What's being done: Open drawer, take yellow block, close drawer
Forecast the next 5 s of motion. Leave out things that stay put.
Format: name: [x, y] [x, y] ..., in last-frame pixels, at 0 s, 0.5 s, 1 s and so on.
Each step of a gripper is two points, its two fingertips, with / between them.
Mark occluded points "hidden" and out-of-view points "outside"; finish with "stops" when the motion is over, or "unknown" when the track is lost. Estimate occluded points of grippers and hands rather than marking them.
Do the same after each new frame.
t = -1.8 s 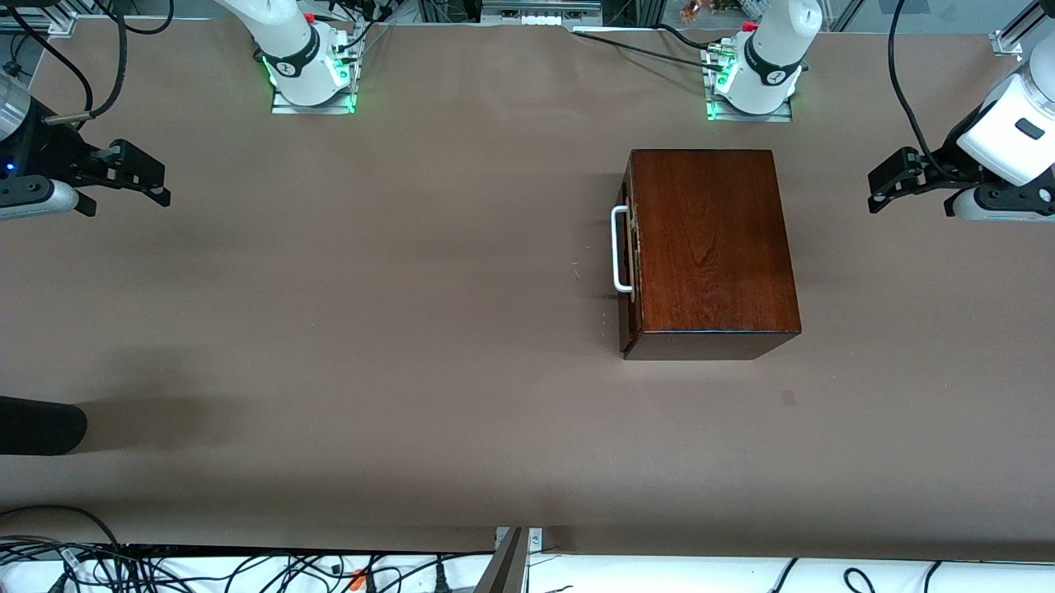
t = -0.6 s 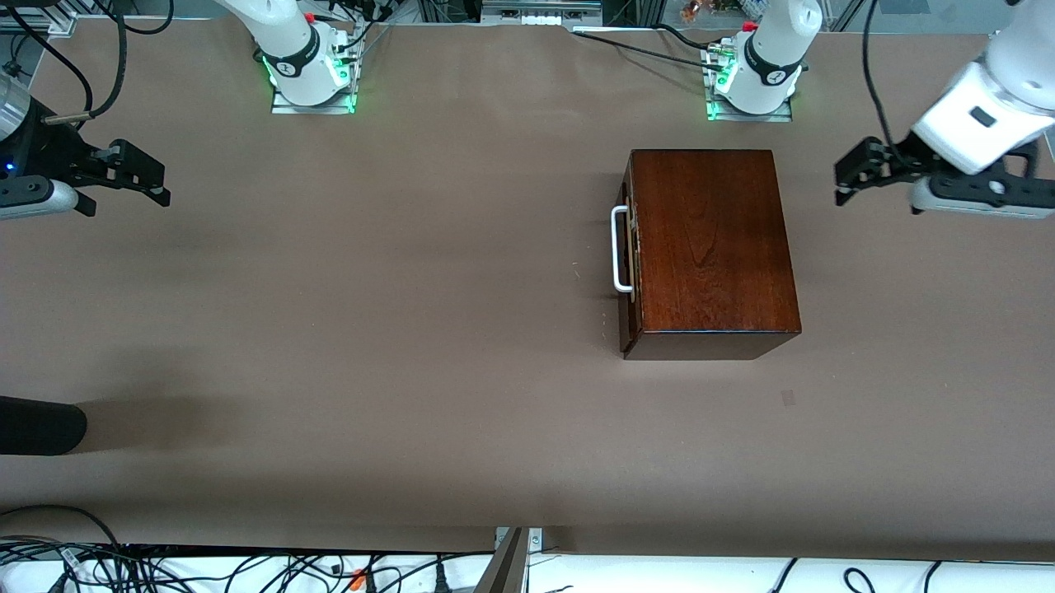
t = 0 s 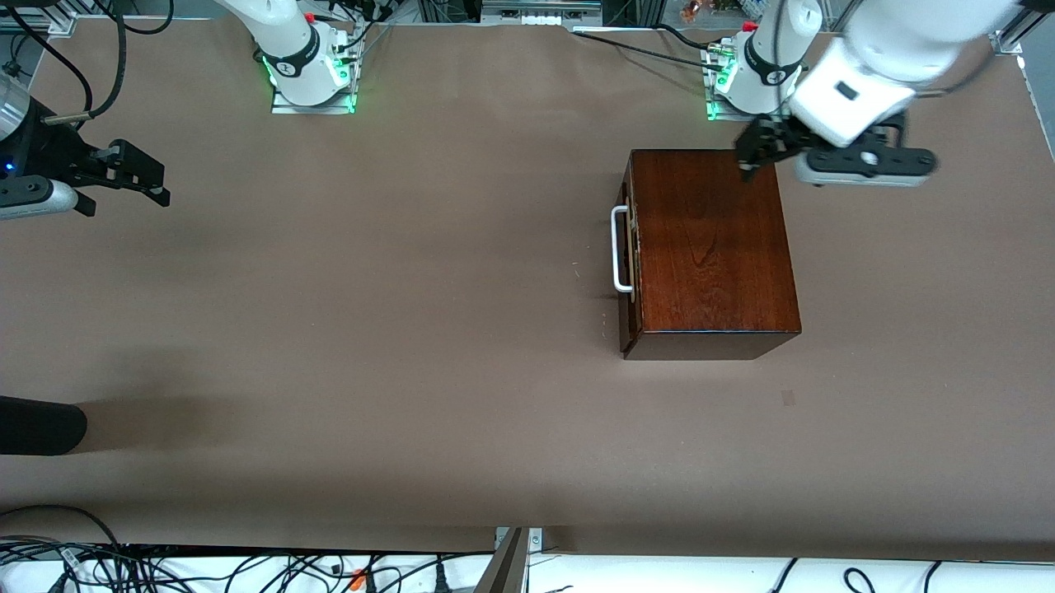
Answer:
wooden drawer with white handle: [699, 250] [699, 250] [699, 250] [699, 250] [699, 250] [699, 250] [694, 250] [686, 250] [677, 250] [667, 250] [657, 250]
robot's left gripper: [742, 175]/[810, 178] [621, 148]/[684, 148] [553, 173]/[609, 166] [558, 216]/[608, 208] [571, 236]/[618, 230] [577, 251]/[622, 245] [572, 255]/[617, 248] [561, 254]/[606, 247] [548, 253]/[593, 247] [539, 253]/[584, 246] [525, 252]/[570, 246]

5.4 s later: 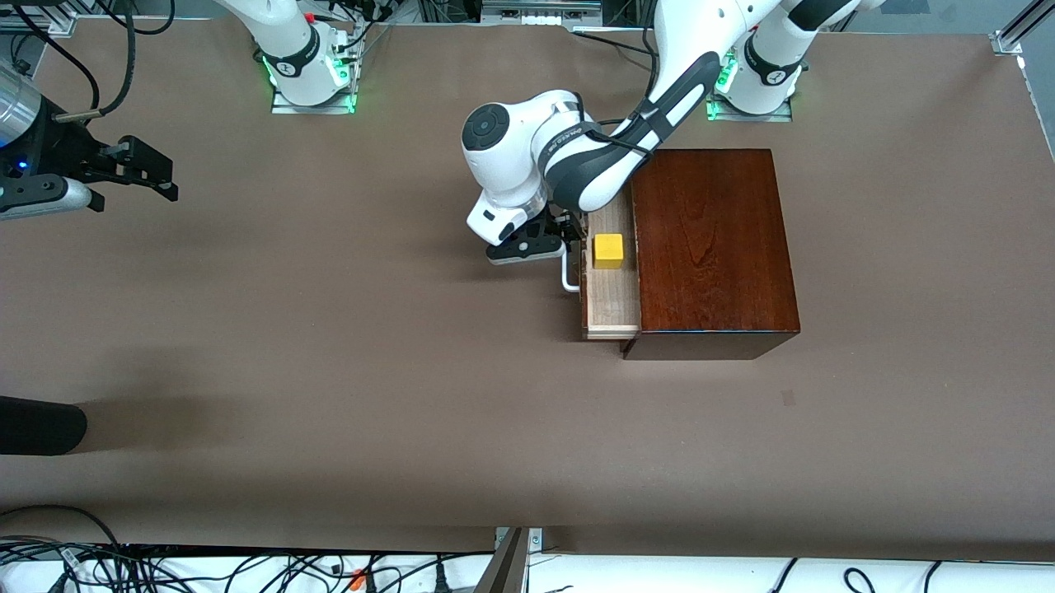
wooden drawer with white handle: [649, 250] [629, 250] [621, 250] stops
yellow block: [608, 250] [588, 250] [578, 250] stops
robot's left gripper: [521, 252]/[566, 246] [502, 251]/[547, 246] [493, 251]/[537, 245] [492, 241]/[541, 232] [591, 237]/[650, 228] [707, 282]/[766, 271] [802, 291]/[861, 289] [874, 228]/[940, 230] [849, 191]/[917, 197] stops
robot's right gripper: [102, 204]/[169, 194] [97, 203]/[164, 195] [96, 203]/[163, 195] [95, 203]/[162, 195] [92, 202]/[160, 194] [96, 201]/[164, 193] [132, 209]/[199, 193] [235, 195]/[298, 165] [402, 190]/[447, 148] [511, 216]/[535, 171] [556, 243]/[572, 200]

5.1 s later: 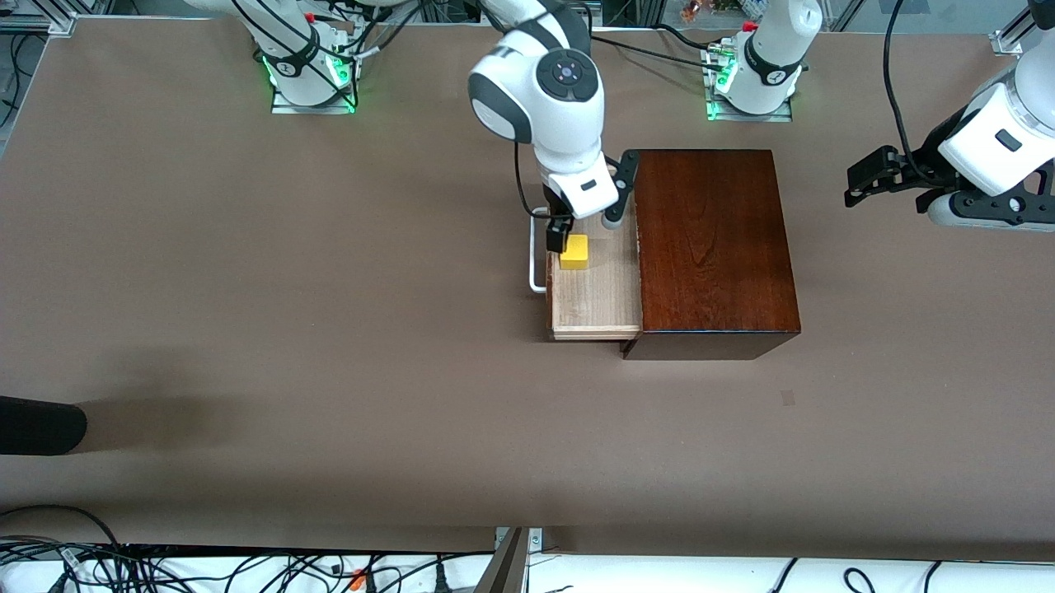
yellow block: [574, 250] [574, 250] [574, 250] [574, 250] [575, 249] [552, 226] [464, 242] [373, 260] [281, 279] [258, 294] [261, 303]
robot's left gripper: [849, 200]/[916, 205] [849, 200]/[916, 205] [849, 201]/[916, 206] [851, 202]/[918, 207] [852, 205]/[919, 210] [853, 208]/[921, 214] [838, 207]/[906, 214] [703, 173]/[768, 197] [571, 124]/[614, 167] [526, 131]/[540, 183] [523, 172]/[520, 220]
robot's right gripper: [559, 248]/[574, 205] [567, 259]/[576, 218] [566, 267]/[573, 227] [568, 263]/[572, 239] [567, 261]/[572, 237] [541, 234]/[549, 208] [418, 271]/[439, 243] [296, 266]/[326, 240] [249, 278]/[280, 258] [232, 296]/[261, 283] [245, 299]/[272, 291]

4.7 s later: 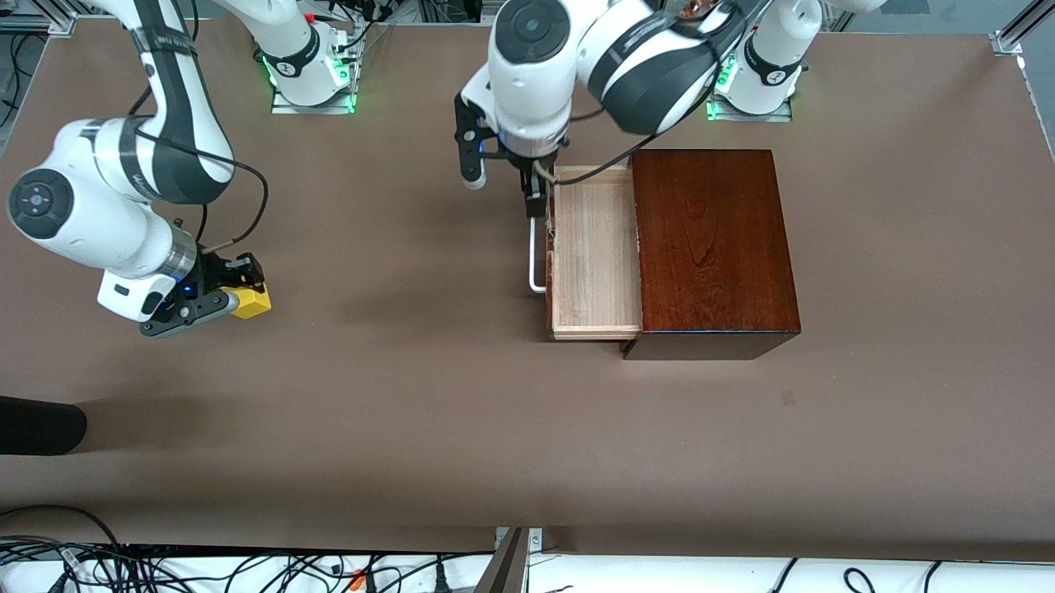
wooden drawer with white handle: [617, 250] [617, 250] [617, 250] [617, 250] [618, 250] [636, 250] [660, 250] [691, 250] stops
yellow block: [251, 300] [267, 305] [283, 310] [292, 313] stops
robot's left gripper: [528, 155]/[534, 207] [516, 180]/[511, 226] [520, 203]/[514, 246] [535, 210]/[527, 252] [544, 209]/[537, 253] [561, 212]/[556, 256] [587, 211]/[582, 255] [622, 213]/[620, 257] [624, 215]/[623, 260] [571, 196]/[592, 234] [609, 172]/[668, 186]
robot's right gripper: [228, 298]/[257, 287] [253, 308]/[279, 302] [271, 311]/[296, 308] [260, 317]/[303, 311] [217, 309]/[268, 303] [162, 263]/[217, 256] [164, 245]/[223, 233] [173, 242]/[232, 229] [131, 219]/[195, 208] [136, 212]/[198, 202] [143, 223]/[206, 212]

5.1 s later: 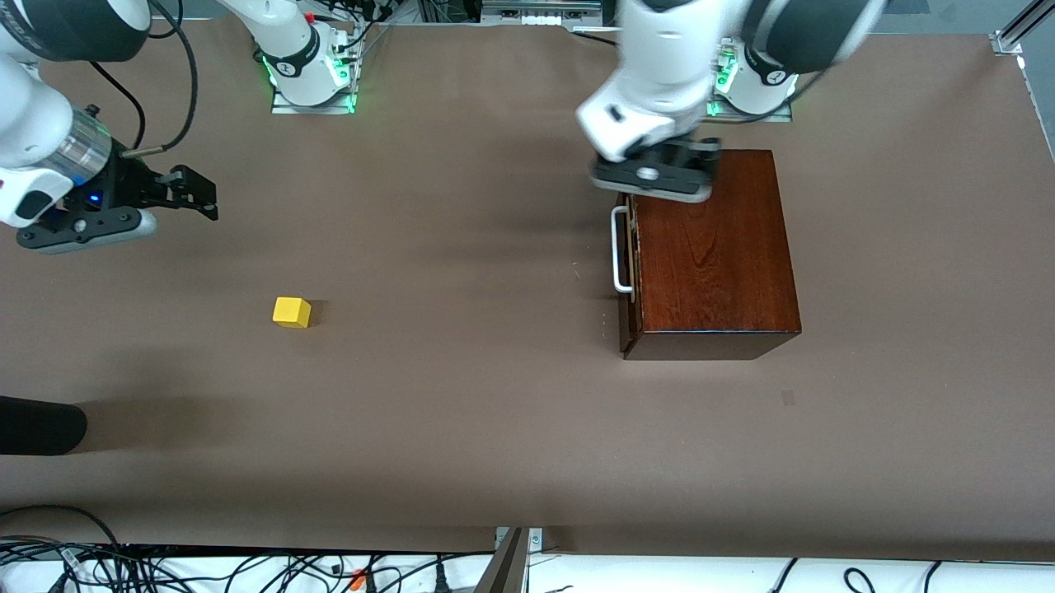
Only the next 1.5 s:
robot's left gripper: [621, 173]/[683, 184] [724, 201]/[793, 195] [842, 214]/[911, 209] [873, 213]/[942, 214]
robot's right gripper: [146, 225]/[209, 214] [191, 237]/[252, 221] [196, 230]/[256, 215] [173, 234]/[235, 222]

